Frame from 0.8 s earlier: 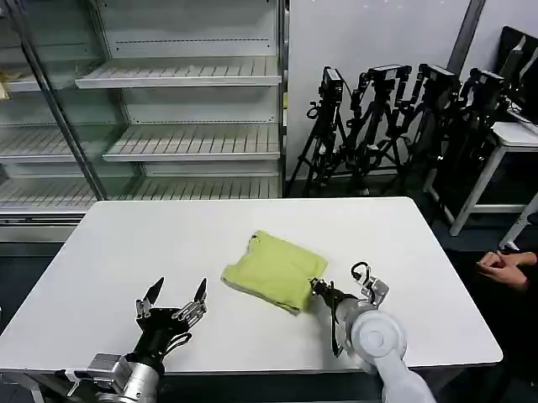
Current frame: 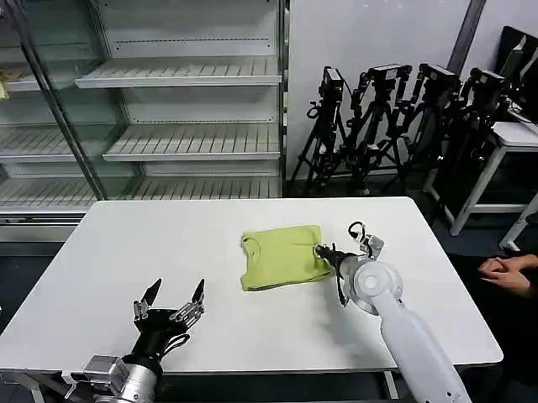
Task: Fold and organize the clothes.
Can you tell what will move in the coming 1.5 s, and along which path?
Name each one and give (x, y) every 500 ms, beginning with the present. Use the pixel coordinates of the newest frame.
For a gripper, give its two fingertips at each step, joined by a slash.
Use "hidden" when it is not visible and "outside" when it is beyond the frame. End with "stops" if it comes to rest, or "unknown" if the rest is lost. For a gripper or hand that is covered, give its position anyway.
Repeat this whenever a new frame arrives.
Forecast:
robot's left gripper: (166, 281)/(201, 281) (164, 277)/(200, 278) (158, 277)/(195, 277) (154, 277)/(192, 276)
robot's right gripper: (305, 240)/(326, 249) (316, 234)/(340, 238) (332, 239)/(364, 237) (348, 254)/(385, 250)

